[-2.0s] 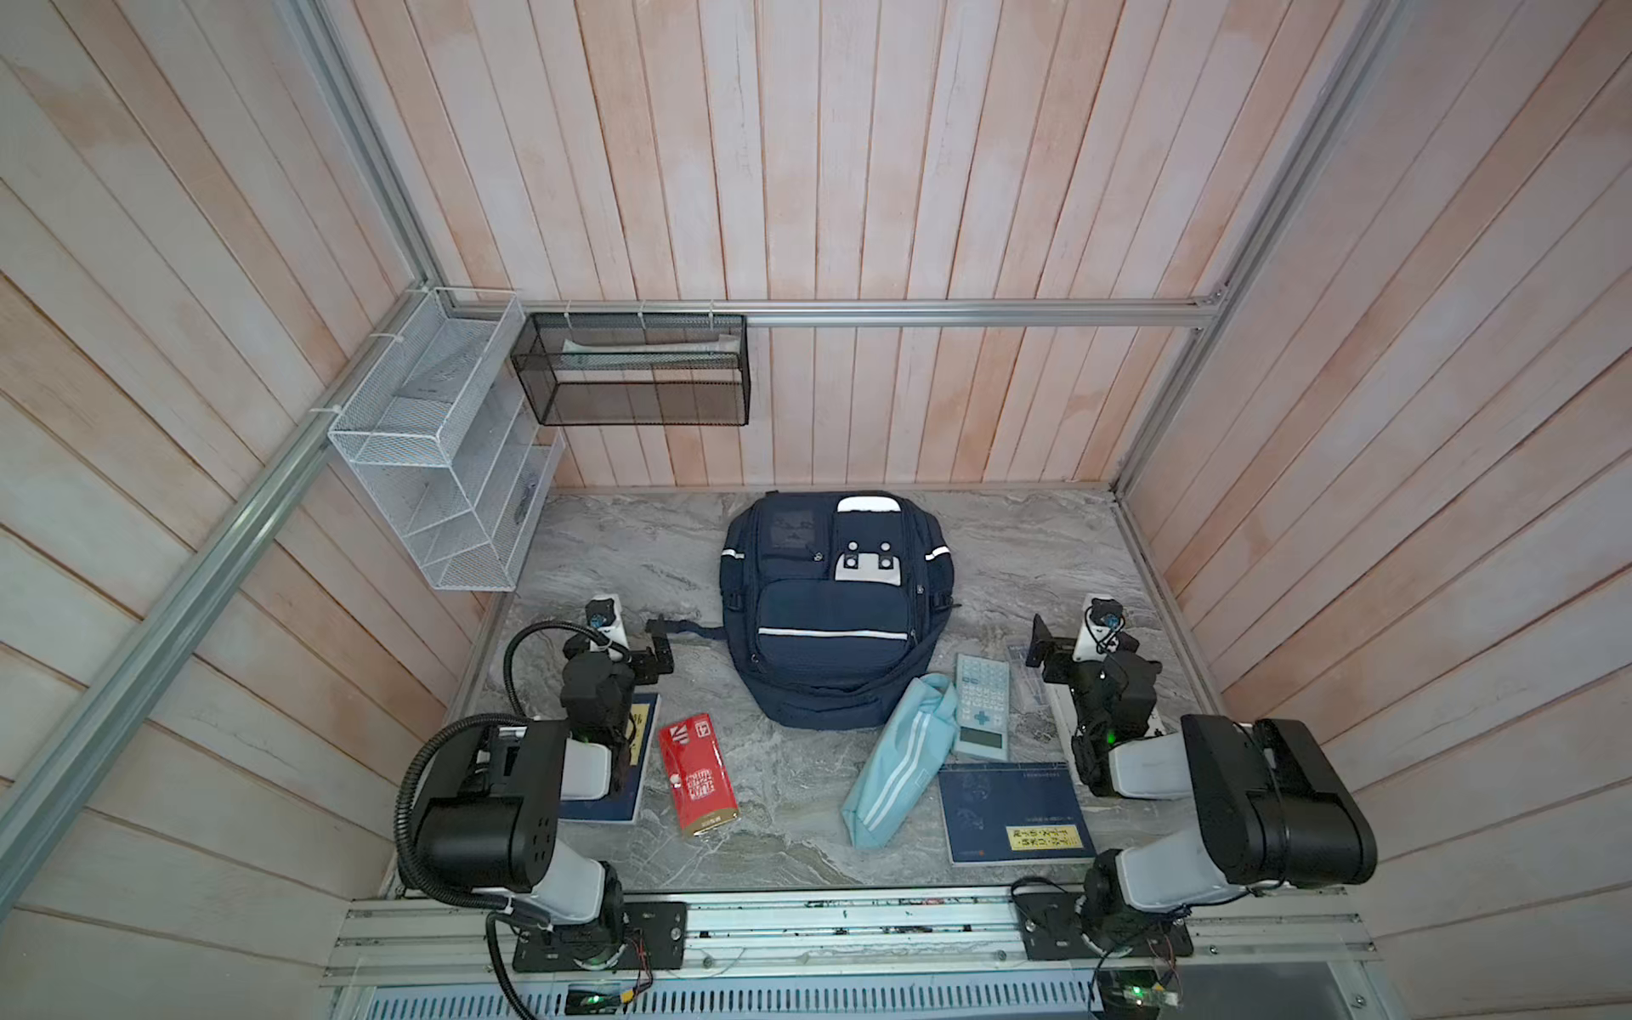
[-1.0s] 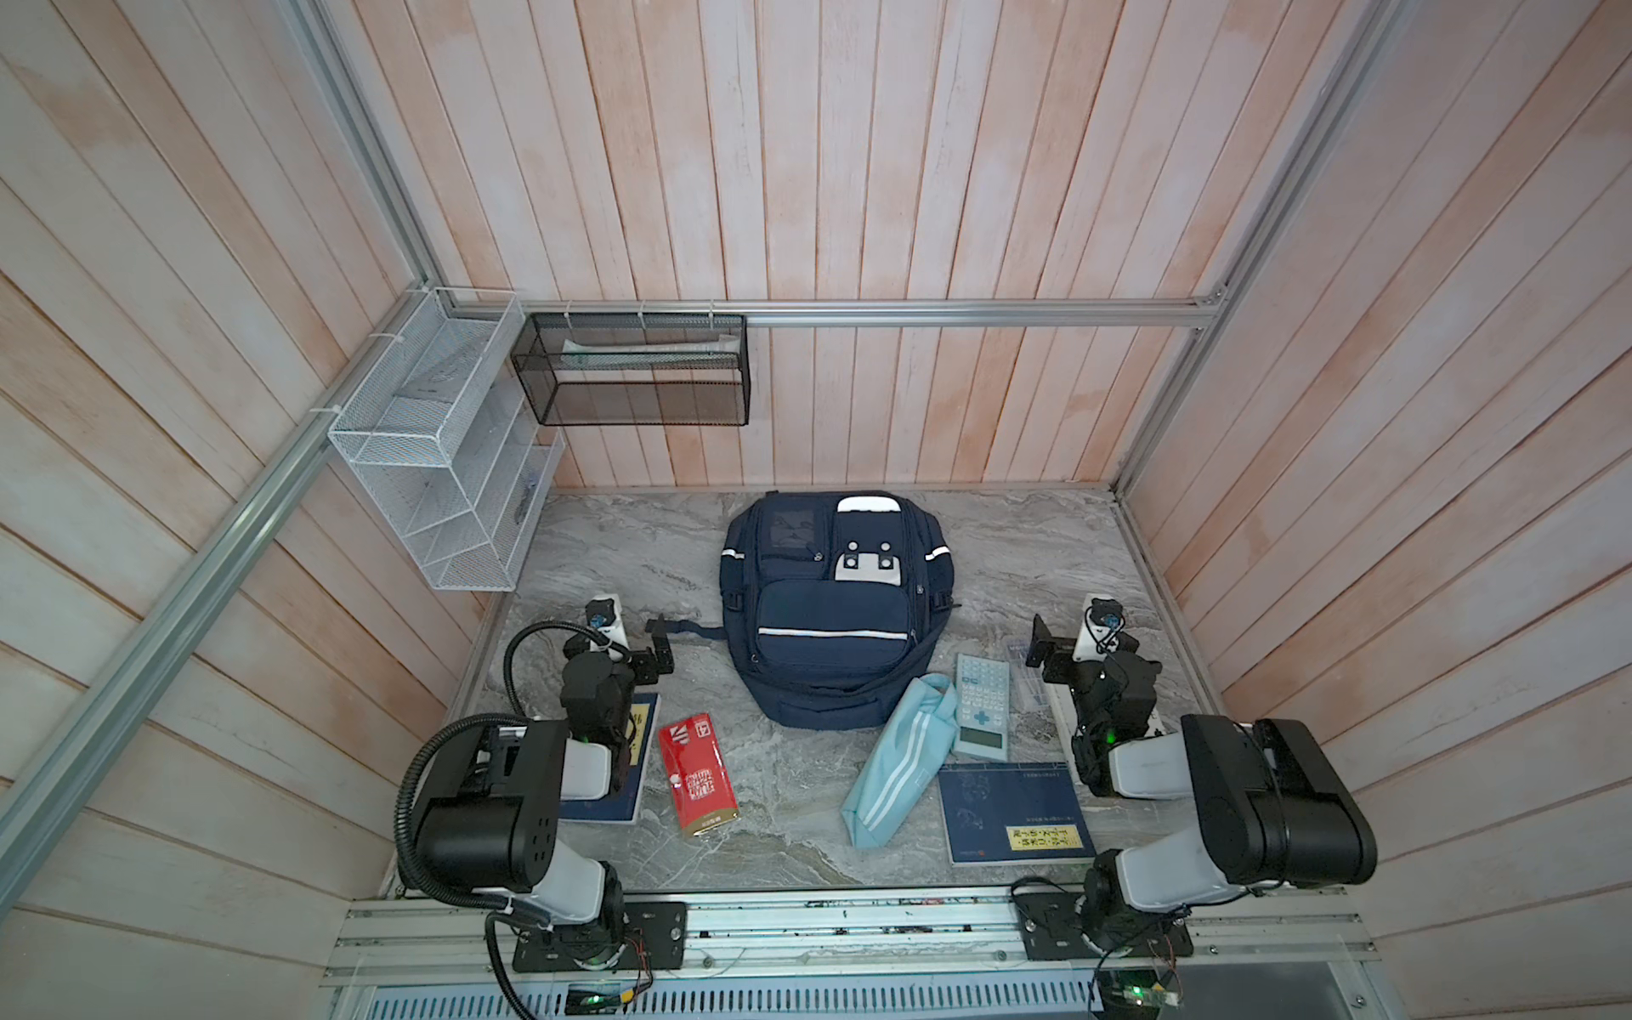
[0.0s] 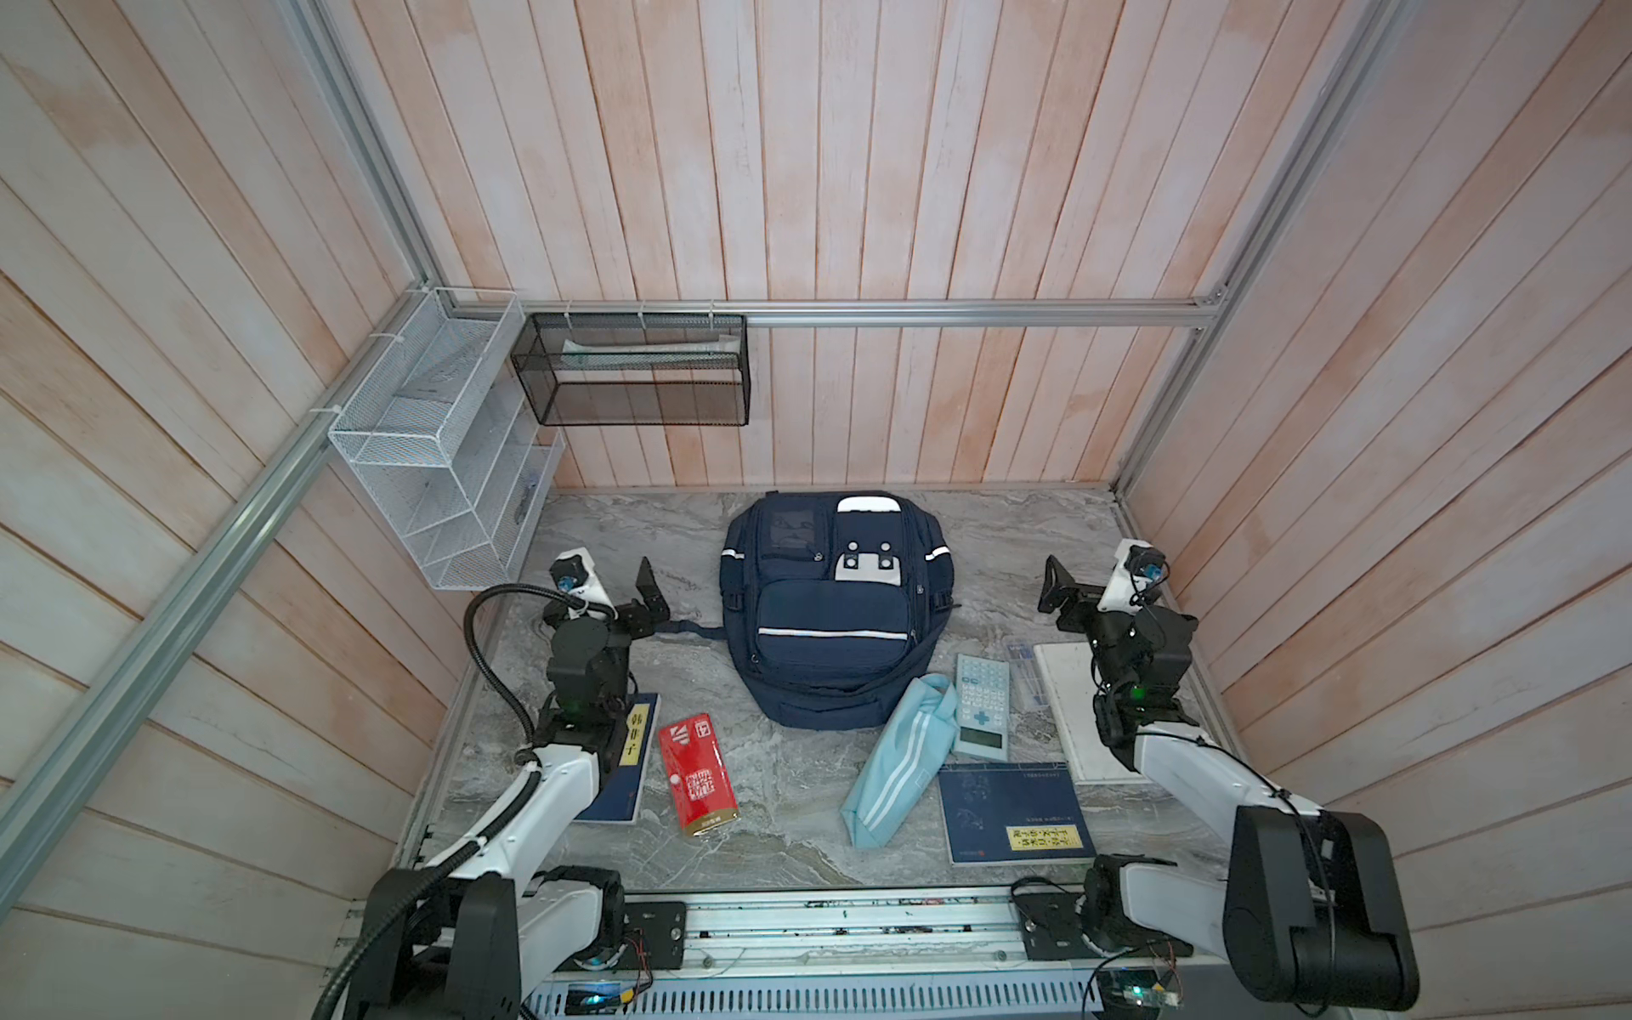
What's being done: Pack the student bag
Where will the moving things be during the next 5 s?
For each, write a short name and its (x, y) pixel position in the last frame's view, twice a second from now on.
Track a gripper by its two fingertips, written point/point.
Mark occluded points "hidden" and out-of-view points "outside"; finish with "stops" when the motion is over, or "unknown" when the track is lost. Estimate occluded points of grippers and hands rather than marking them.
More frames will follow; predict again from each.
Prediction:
navy backpack: (836, 607) (836, 607) (836, 607) (833, 585) (820, 580) (816, 579) (811, 571) (812, 569) (810, 565) (804, 561) (792, 565)
robot's left gripper: (583, 580)/(647, 564) (692, 604)/(736, 589) (751, 646)/(772, 638) (747, 590)/(757, 585) (715, 557)/(744, 543) (723, 628)/(753, 615) (754, 634)/(779, 622) (721, 590)/(753, 575) (705, 645)/(753, 626) (746, 664)/(795, 656) (790, 677)/(831, 680)
robot's right gripper: (1051, 560)/(1112, 567) (952, 549)/(992, 557) (930, 566)/(948, 571) (924, 587)/(929, 588) (879, 624)/(902, 624) (928, 592)/(958, 584) (908, 595)/(925, 593) (900, 607)/(929, 592) (879, 654)/(890, 622) (861, 634)/(862, 633) (849, 633)/(849, 631)

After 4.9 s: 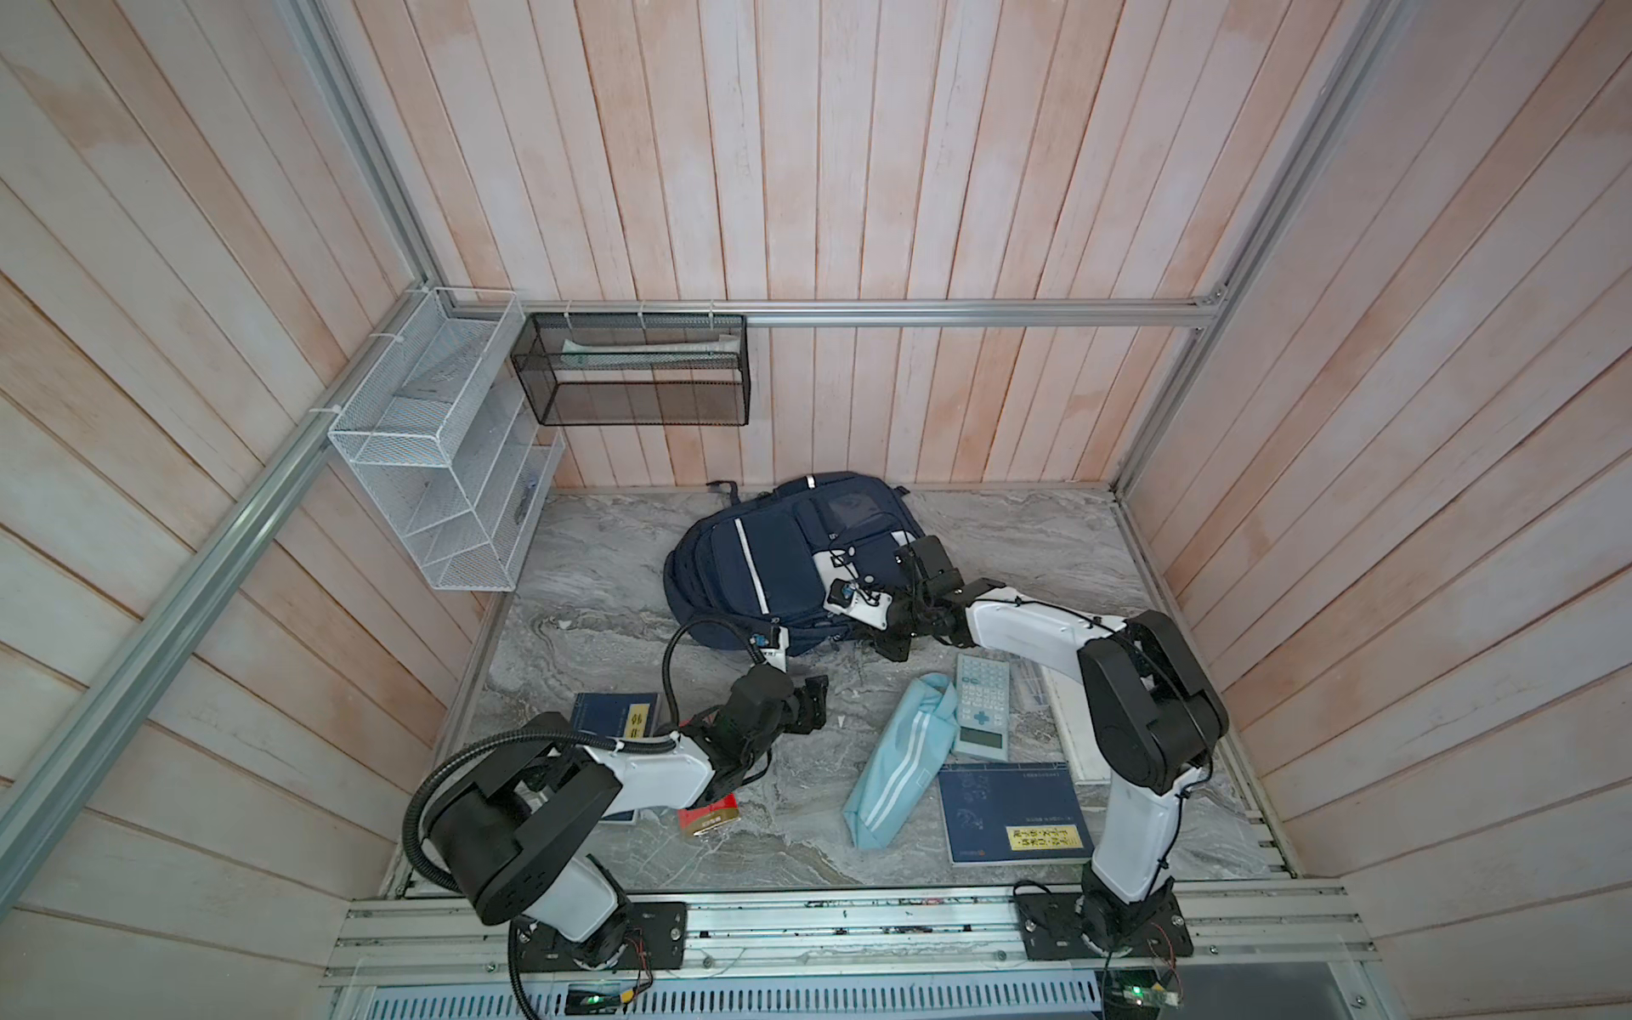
navy backpack: (793, 564) (785, 571) (791, 571) (801, 574) (811, 577) (817, 579) (825, 581) (819, 590) (814, 592) (807, 589) (777, 584)
robot's left gripper: (782, 678)/(825, 680) (821, 653)/(840, 655) (808, 656)/(809, 656) (774, 654)/(774, 654) (787, 658)/(788, 658) (776, 656)/(776, 656) (748, 643)/(749, 643) (784, 669)/(784, 669) (773, 665)/(773, 665) (720, 655)/(721, 654) (764, 679)/(765, 679)
robot's right gripper: (850, 633)/(851, 632) (844, 643)/(844, 641) (851, 639)/(851, 638) (879, 634)/(879, 632) (828, 654)/(839, 614) (802, 653)/(802, 651) (840, 640)/(840, 638) (836, 647)/(849, 610) (796, 665)/(797, 663) (835, 655)/(836, 653) (849, 649)/(864, 613)

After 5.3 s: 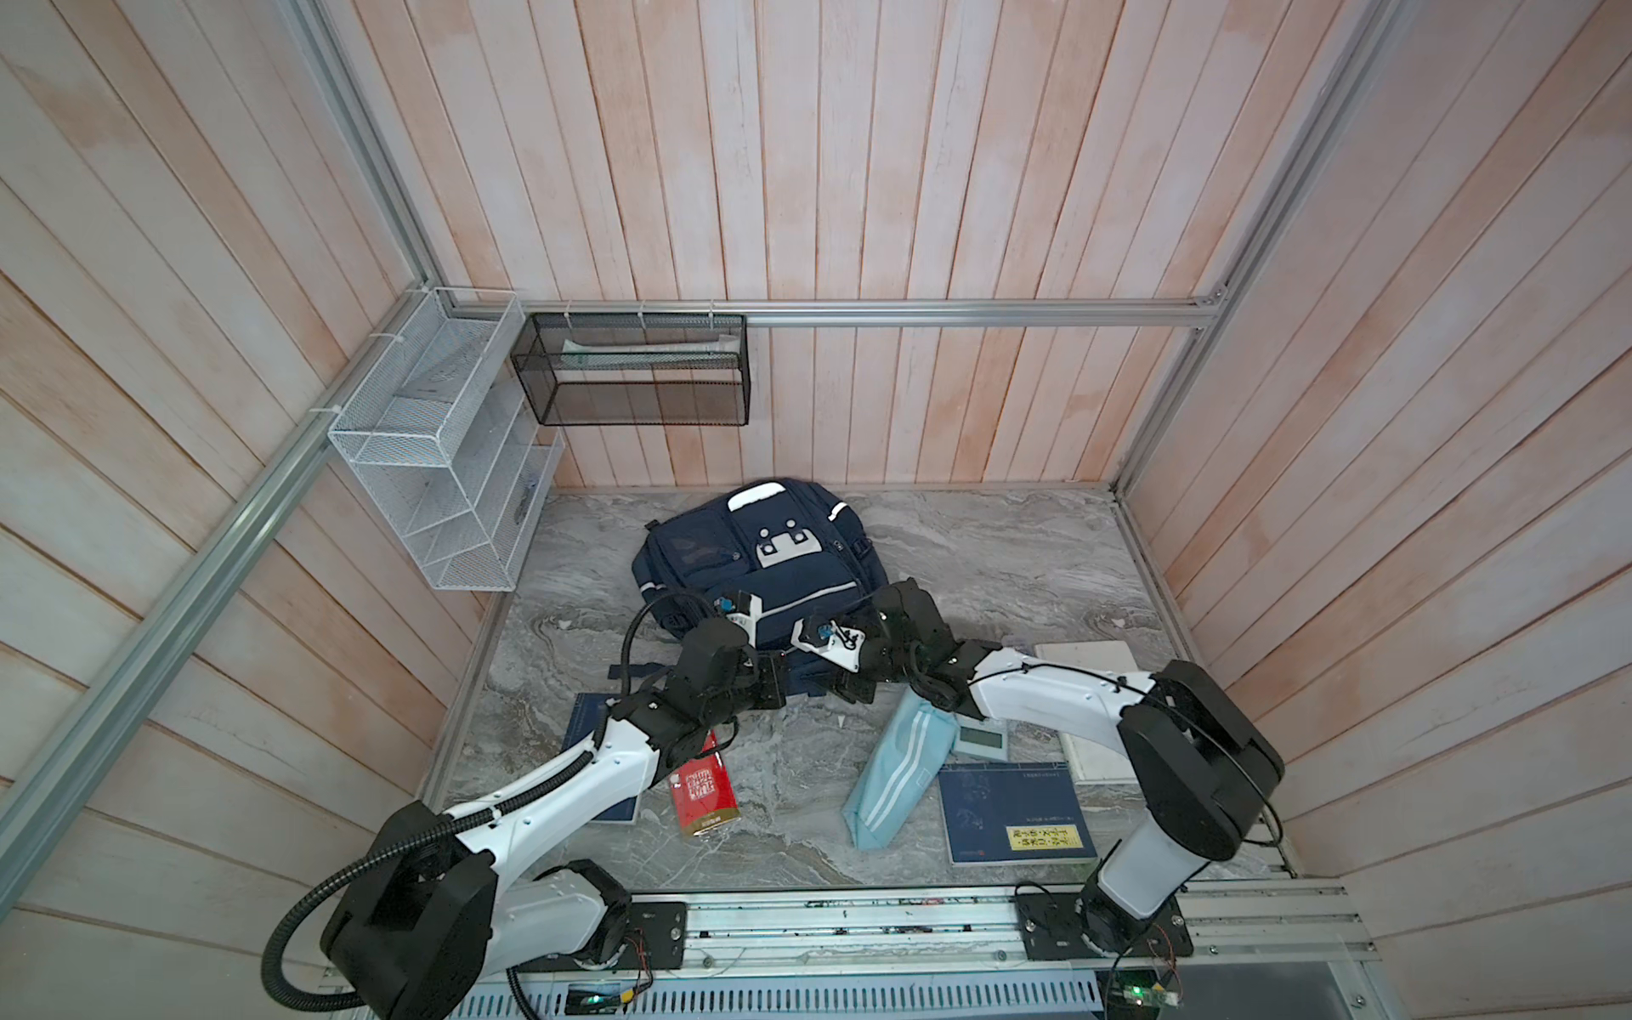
robot's left gripper: (789, 664)/(789, 664) (779, 661)/(780, 661) (713, 655)/(714, 655) (710, 647)/(710, 647) (684, 632)/(720, 622) (770, 616)/(815, 622) (827, 647)/(869, 659) (955, 629)/(991, 641) (1017, 685)/(1043, 696) (1045, 714)/(1073, 725) (1048, 726)/(1092, 737)
robot's right gripper: (803, 680)/(812, 641) (796, 666)/(796, 663) (859, 653)/(860, 650) (888, 639)/(888, 636) (885, 655)/(902, 619) (938, 605)/(996, 590) (1012, 617)/(1067, 637) (1115, 653)/(1171, 690) (1101, 651)/(1139, 677) (1098, 636)/(1132, 663) (1099, 652)/(1137, 679)

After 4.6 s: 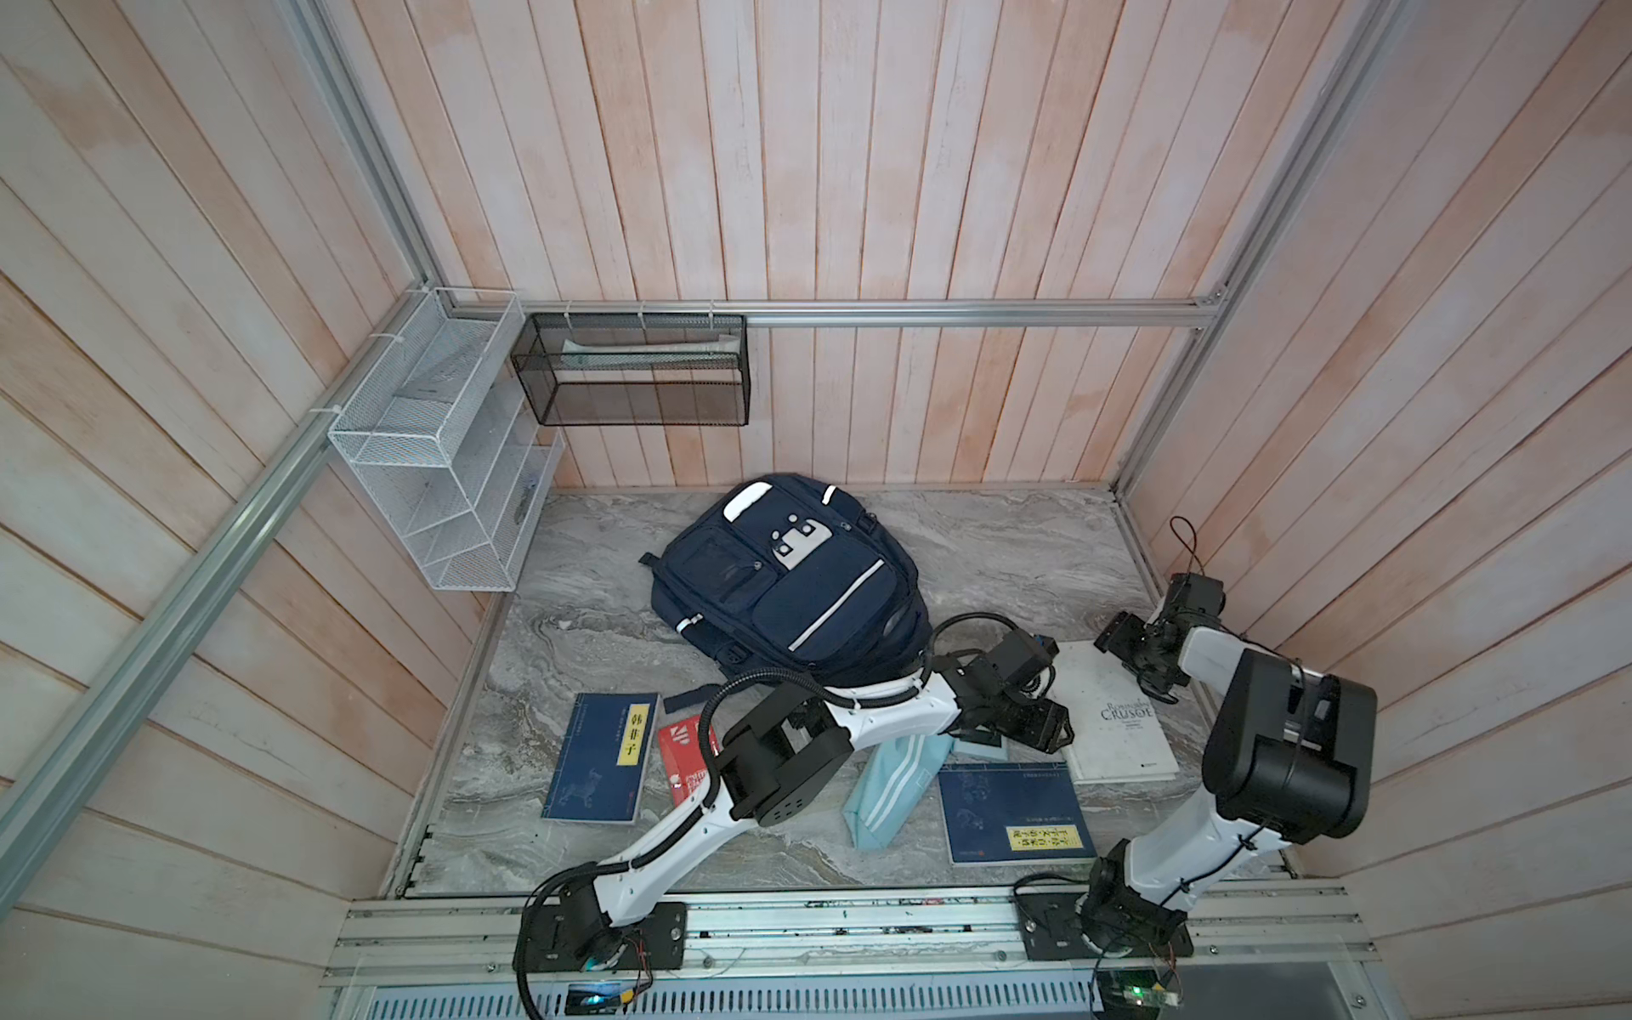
white book: (1102, 711) (1105, 711) (1103, 702) (1101, 688) (1103, 679) (1104, 674) (1098, 669) (1083, 658) (1055, 617) (1027, 574) (1018, 575)
robot's left gripper: (1038, 726)/(1073, 739) (1053, 727)/(1097, 736) (1063, 725)/(1098, 728) (1057, 694)/(1090, 695) (1064, 684)/(1094, 683) (1063, 673)/(1089, 672) (1061, 661)/(1087, 659) (1048, 643)/(1072, 638) (1061, 640)/(1067, 639) (987, 554)/(991, 553) (943, 577)/(950, 574)
robot's right gripper: (1100, 639)/(1138, 667) (1098, 654)/(1133, 679) (1110, 655)/(1124, 667) (1104, 656)/(1110, 662) (1099, 657)/(1100, 658) (1102, 643)/(1121, 661) (1121, 647)/(1152, 673) (1096, 642)/(1114, 662) (1095, 632)/(1125, 663) (1037, 573)/(1058, 584) (992, 570)/(993, 571)

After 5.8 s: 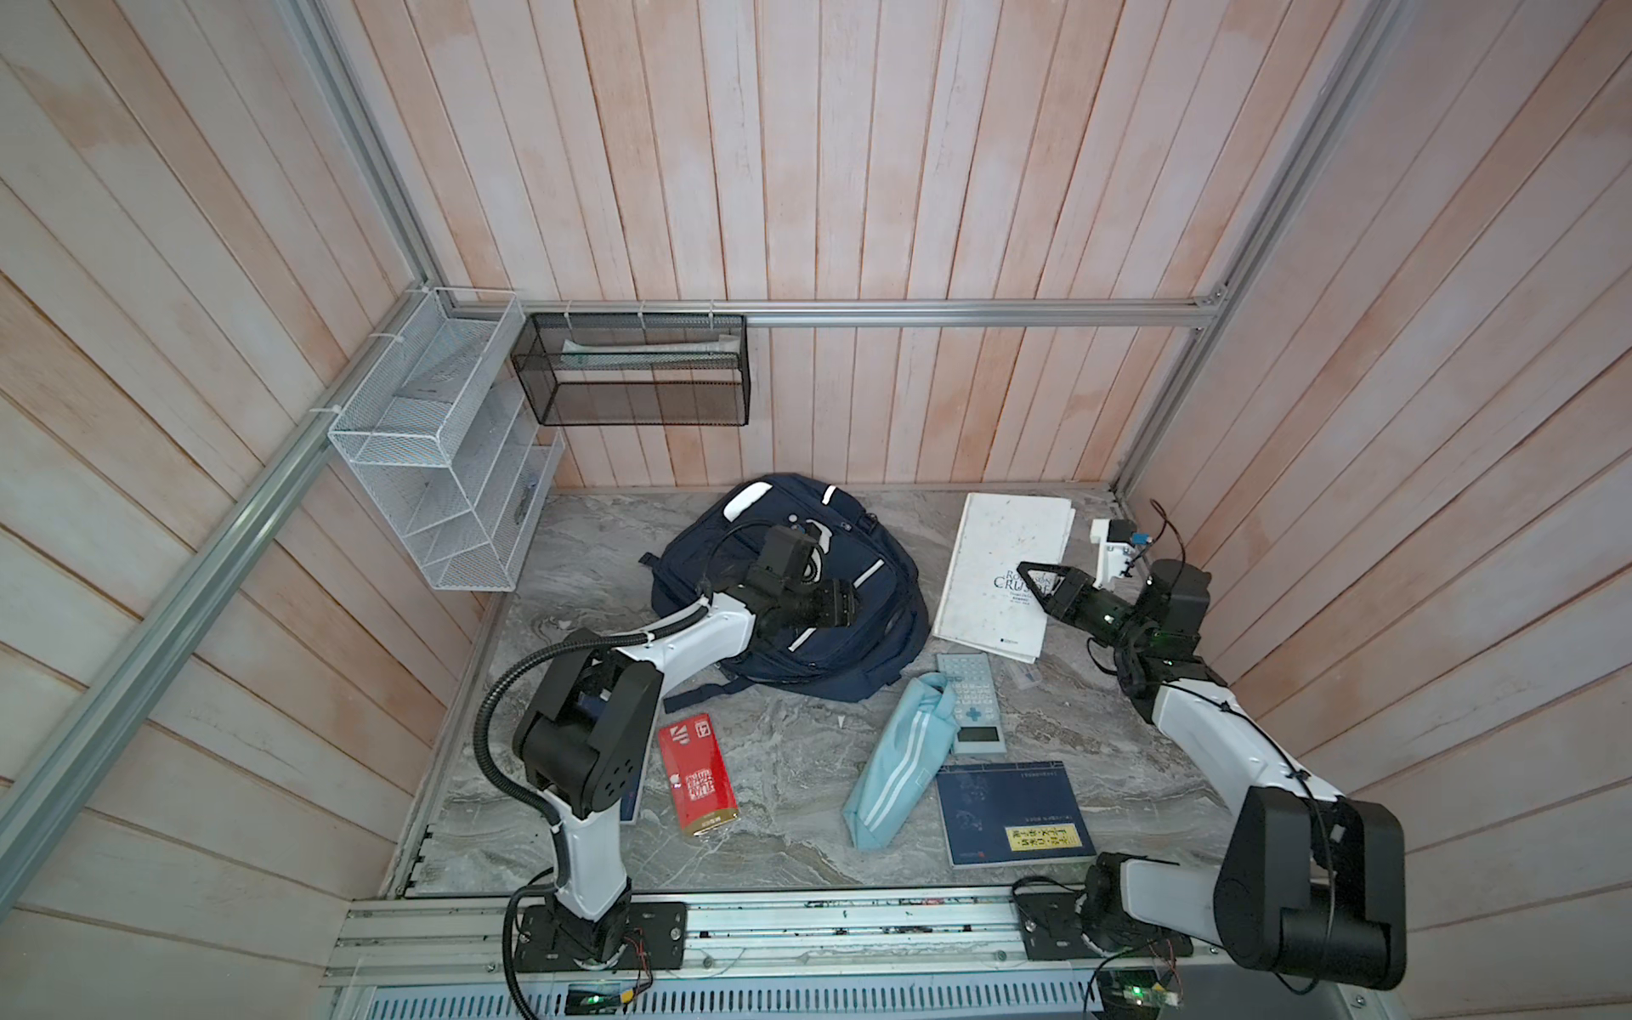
white book: (1002, 576) (1002, 591) (954, 607) (903, 612) hidden hidden hidden hidden hidden hidden hidden
robot's left gripper: (825, 605)/(863, 603) (837, 614)/(878, 629) (852, 576)/(852, 577) (841, 536)/(842, 536) (833, 519)/(834, 519) (818, 527)/(818, 527) (808, 557)/(822, 557) (857, 589)/(889, 595) (967, 732)/(977, 740) (944, 777)/(951, 783) (943, 768)/(950, 774)
robot's right gripper: (1021, 566)/(1025, 568) (1019, 580)/(1024, 582) (972, 598)/(976, 601) (888, 589)/(892, 594) (809, 547)/(813, 551) (800, 555)/(820, 571) (875, 584)/(923, 597) (971, 670)/(1026, 697) (986, 750)/(1035, 780) (986, 803)/(1035, 845) (989, 817)/(1029, 867)

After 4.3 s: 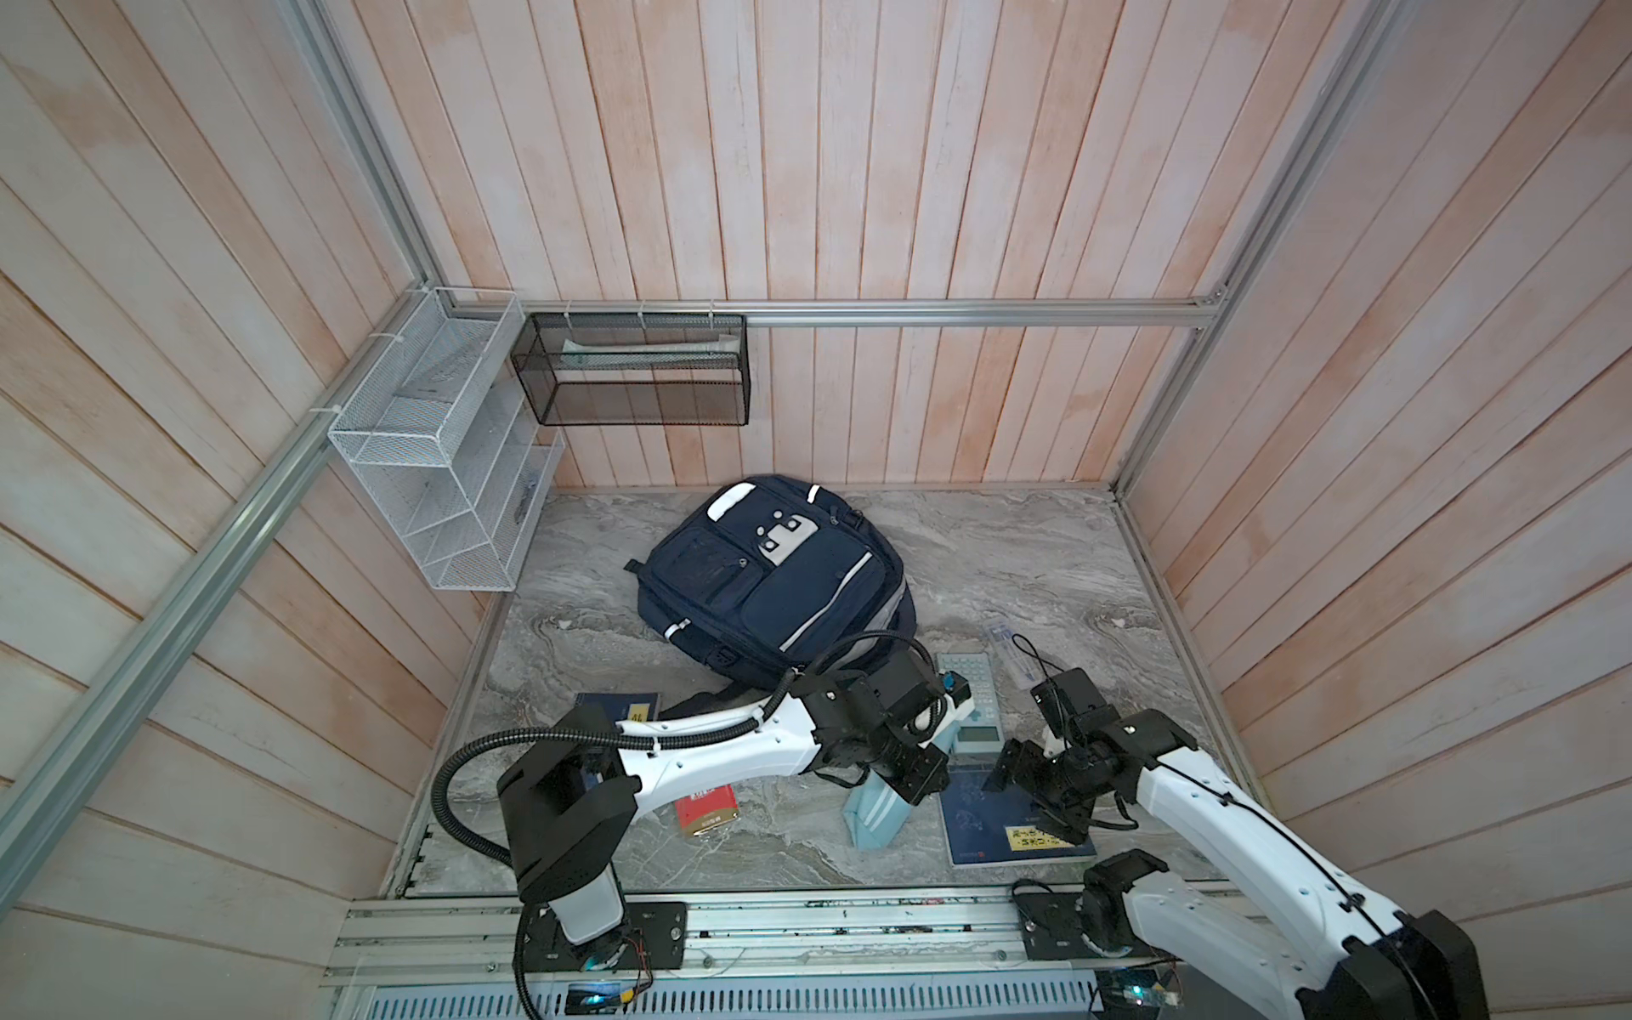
blue book with yellow label: (1015, 811) (1015, 811) (1013, 811) (1022, 783) (1025, 751) (1023, 733) (1024, 702) (1010, 659) (995, 643) (980, 632) (966, 622)
robot's left gripper: (940, 781)/(946, 787) (945, 772)/(951, 778) (939, 754)/(946, 760) (962, 722)/(970, 728) (981, 731)/(987, 735) (982, 736)/(989, 738) (946, 685)/(972, 687) (956, 667)/(984, 667) (966, 639)/(968, 639) (959, 637)/(960, 637) (876, 605)/(905, 603)
robot's right gripper: (986, 787)/(1036, 824) (990, 816)/(1030, 863) (985, 826)/(1027, 875) (1025, 790)/(1055, 832) (1061, 747)/(1078, 763) (1064, 726)/(1065, 728) (1066, 683)/(1067, 684) (1054, 638)/(1055, 638) (1013, 633)/(1013, 634) (970, 626)/(979, 631) (996, 608)/(998, 609)

